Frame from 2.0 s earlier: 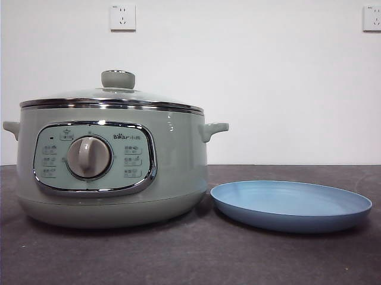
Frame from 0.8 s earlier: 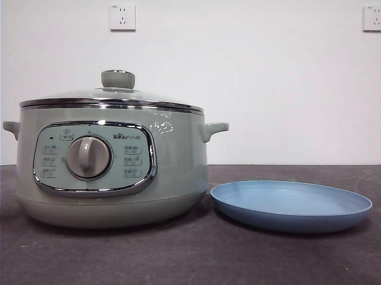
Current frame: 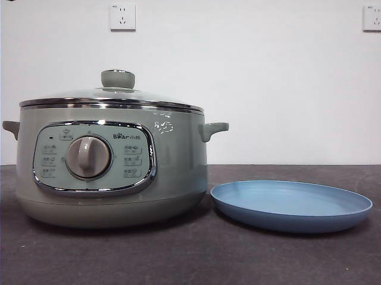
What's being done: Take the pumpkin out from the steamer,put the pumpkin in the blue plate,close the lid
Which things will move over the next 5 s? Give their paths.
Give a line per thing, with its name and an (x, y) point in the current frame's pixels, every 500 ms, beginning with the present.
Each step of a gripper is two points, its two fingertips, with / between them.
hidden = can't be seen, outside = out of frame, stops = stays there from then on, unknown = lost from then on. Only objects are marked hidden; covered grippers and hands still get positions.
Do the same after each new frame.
glass lid with knob: (112, 96) (112, 96) (112, 96) (112, 96) (112, 96) (112, 95) (99, 52) (63, 2) hidden hidden hidden
left gripper: outside (7, 4)/(43, 0) (60, 22)/(97, 2) (103, 74)/(137, 57) (104, 87)/(145, 80) (107, 85)/(135, 82) (92, 36)/(120, 33) outside outside outside outside
right gripper: outside outside outside outside outside outside outside (285, 31)/(331, 64) (170, 28)/(219, 65) (86, 115)/(138, 123) (99, 152)/(151, 154)

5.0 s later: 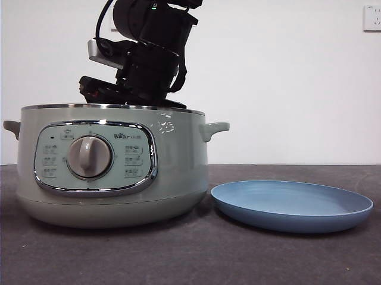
glass lid with knob: hidden hidden (63, 0) (62, 0) (54, 0) (71, 15) (98, 64) (111, 92) stops
orange pumpkin: hidden (254, 31) (343, 55) (288, 174) (311, 190) stops
left gripper: outside outside outside outside outside outside (95, 47)/(123, 46) (108, 83)/(137, 81) (107, 83)/(136, 82) (103, 78)/(137, 74) outside
right gripper: (94, 157)/(145, 160) (226, 37)/(278, 18) (307, 65)/(362, 45) (257, 178)/(312, 167) (267, 189)/(333, 179) (271, 97)/(334, 103) (293, 8)/(357, 25) (299, 6)/(365, 21) (299, 6)/(365, 21) (300, 10)/(365, 26) (309, 13)/(359, 27)

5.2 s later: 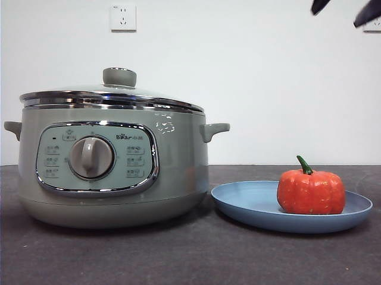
right gripper: (314, 14)/(355, 26) (314, 0)/(355, 1) outside outside outside outside outside outside outside outside outside

